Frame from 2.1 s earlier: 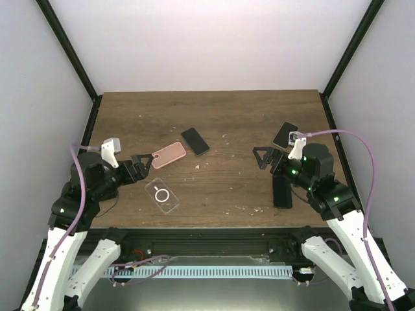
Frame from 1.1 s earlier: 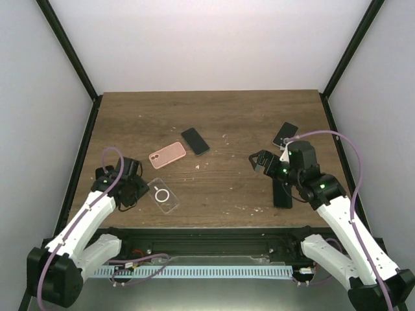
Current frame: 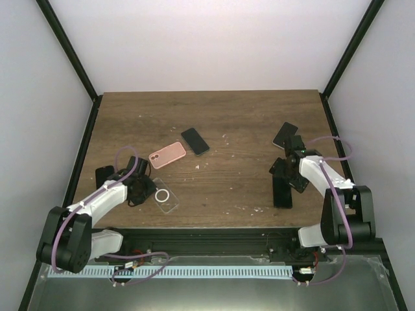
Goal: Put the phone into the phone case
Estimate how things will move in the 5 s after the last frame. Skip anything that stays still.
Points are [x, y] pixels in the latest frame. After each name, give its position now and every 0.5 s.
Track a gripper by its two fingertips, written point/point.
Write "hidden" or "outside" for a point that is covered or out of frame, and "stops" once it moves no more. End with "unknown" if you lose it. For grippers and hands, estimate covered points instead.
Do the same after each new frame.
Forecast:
black phone: [282, 190] [281, 190] [277, 189] [275, 189] [272, 189] [263, 188] [245, 186] [210, 186] [198, 191] [188, 196] [189, 198]
clear phone case with white ring: [162, 195] [162, 195] [165, 195] [169, 195] [173, 196] [181, 196] [191, 198] stops
robot's left gripper: [147, 194]/[153, 189] [148, 193]/[154, 188] [151, 191]/[157, 186] [159, 190]/[165, 186] [157, 194]/[168, 187] [174, 195]/[183, 189] [175, 195]/[191, 187] [158, 182]/[173, 171] [144, 186]/[154, 170] [147, 190]/[156, 175] [149, 191]/[157, 177]
robot's right gripper: [276, 173]/[297, 187] [272, 180]/[292, 193] [265, 181]/[285, 192] [267, 183]/[284, 192] [264, 183]/[281, 190] [255, 184]/[272, 190] [238, 184]/[255, 188] [200, 185]/[217, 184] [179, 191]/[195, 188] [178, 196]/[195, 192] [179, 198]/[197, 194]

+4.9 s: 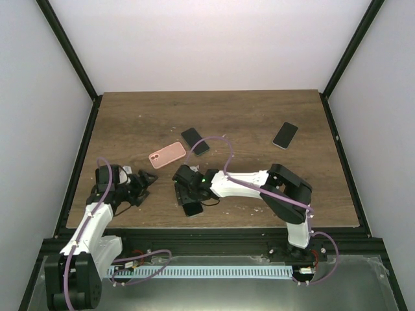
robot's left gripper: [149, 191]/[157, 177] [151, 192]/[159, 179] [161, 192]/[169, 183] [162, 191]/[169, 184] [169, 194]/[176, 188] [169, 190]/[176, 185] [176, 188]/[179, 186] [176, 188]/[181, 184] [174, 192]/[179, 189] [175, 196]/[180, 193] [177, 199]/[180, 197]
robot's right gripper: [179, 198]/[196, 194] [176, 197]/[199, 193] [193, 194]/[207, 193] [191, 199]/[199, 199] [191, 200]/[197, 201] [191, 195]/[197, 196] [190, 193]/[195, 193] [192, 192]/[195, 193] [195, 195]/[198, 196] [192, 195]/[197, 196] [189, 199]/[196, 200]

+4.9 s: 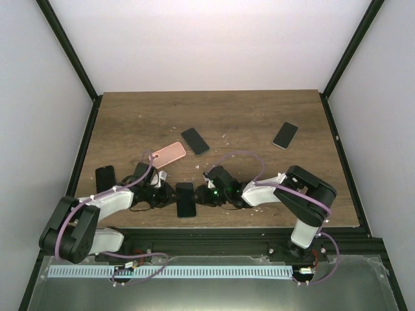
clear phone case with white ring: [185, 200] [185, 200] [181, 200] [184, 200] [188, 201] [189, 201] [189, 200] [194, 200] [194, 201] [191, 201] [187, 203]
robot's left gripper: [176, 199]/[180, 197] [176, 200]/[181, 197] [174, 200]/[180, 197] [178, 205]/[182, 201] [180, 203]/[184, 199] [175, 197]/[180, 194] [179, 194]/[182, 192] [182, 195]/[188, 192] [180, 200]/[187, 196] [182, 203]/[185, 201] [179, 205]/[184, 203]
robot's right gripper: [190, 199]/[196, 200] [188, 198]/[195, 200] [185, 197]/[190, 200] [180, 196]/[185, 199] [194, 193]/[200, 195] [194, 197]/[200, 198] [193, 196]/[198, 197] [196, 195]/[202, 196] [198, 197]/[204, 198] [194, 198]/[200, 199] [192, 198]/[197, 201]

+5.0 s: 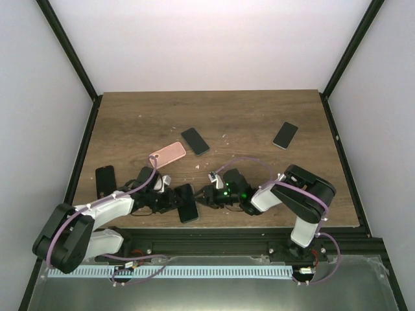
black phone: [186, 203] [185, 204] [184, 204] [188, 206] [189, 202] [189, 197] [190, 193] [193, 187] stops
clear phone case with white ring: [187, 203] [185, 204] [185, 204] [189, 207] [190, 203] [191, 198] [192, 194] [194, 188] [195, 184] stops
robot's left gripper: [178, 205]/[184, 203] [178, 207]/[183, 204] [178, 207]/[183, 204] [182, 209]/[186, 206] [183, 208]/[188, 205] [178, 193]/[187, 187] [169, 180]/[180, 173] [174, 172]/[179, 168] [179, 171]/[179, 169] [182, 168]/[182, 167] [183, 167]/[183, 167]
robot's right gripper: [192, 198]/[196, 201] [190, 198]/[195, 201] [190, 198]/[194, 202] [188, 203]/[191, 206] [190, 204]/[192, 205] [190, 194]/[191, 195] [191, 190]/[192, 191] [194, 184]/[195, 184] [196, 180]/[195, 180] stops

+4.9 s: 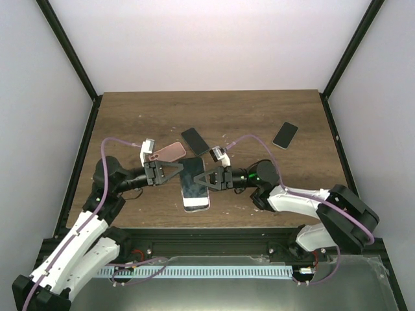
black phone: [194, 184] [193, 185] [194, 184] [195, 181] [196, 176] [196, 171] [196, 165] [198, 168] [200, 185] [201, 193] [202, 194]
clear phone case with white ring: [195, 185] [194, 185] [194, 185] [195, 181] [196, 177] [196, 171] [196, 165] [198, 168] [200, 185] [201, 193] [202, 194]
robot's left gripper: [183, 167]/[183, 167] [183, 168]/[184, 168] [183, 171]/[184, 169] [184, 171]/[184, 170] [184, 171]/[185, 169] [183, 180]/[184, 179] [186, 183]/[186, 183] [187, 183]/[187, 183] [186, 177]/[187, 179] [189, 175]/[189, 176] [190, 175]/[190, 175]
robot's right gripper: [194, 179]/[193, 179] [193, 179]/[193, 179] [194, 178]/[193, 178] [195, 179]/[193, 180] [194, 178]/[193, 179] [197, 164]/[197, 164] [196, 158]/[196, 158] [198, 162]/[198, 162] [200, 180]/[200, 179] [201, 188]/[200, 187] [200, 186]/[200, 185]

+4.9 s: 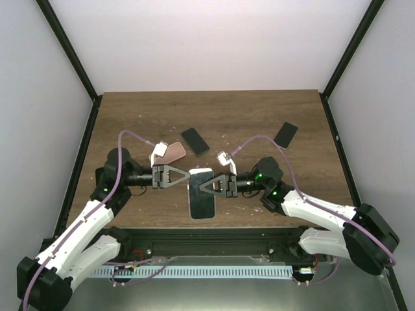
black phone: [202, 194] [202, 192] [201, 192] [202, 192] [202, 193] [203, 193] [204, 188] [211, 172] [221, 179] [232, 186] [233, 188]
clear phone case with white ring: [202, 194] [202, 192] [201, 192] [202, 192] [202, 193] [203, 193] [204, 188] [211, 172] [221, 179] [232, 186] [233, 188]
robot's left gripper: [190, 175]/[190, 175] [189, 174]/[190, 175] [190, 175]/[190, 175] [191, 175]/[191, 175] [191, 175]/[192, 175] [192, 176]/[192, 176] [192, 175]/[193, 175] [192, 186]/[194, 184] [183, 175]/[194, 173] [148, 164]/[169, 159] [142, 155]/[160, 147]
robot's right gripper: [200, 186]/[200, 185] [201, 186]/[201, 185] [200, 186]/[199, 185] [200, 184]/[200, 183] [205, 180]/[206, 180] [207, 179]/[207, 178] [208, 175]/[208, 175] [219, 155]/[220, 156] [234, 161]/[235, 162] [235, 174]/[238, 176] [237, 172]/[248, 177]

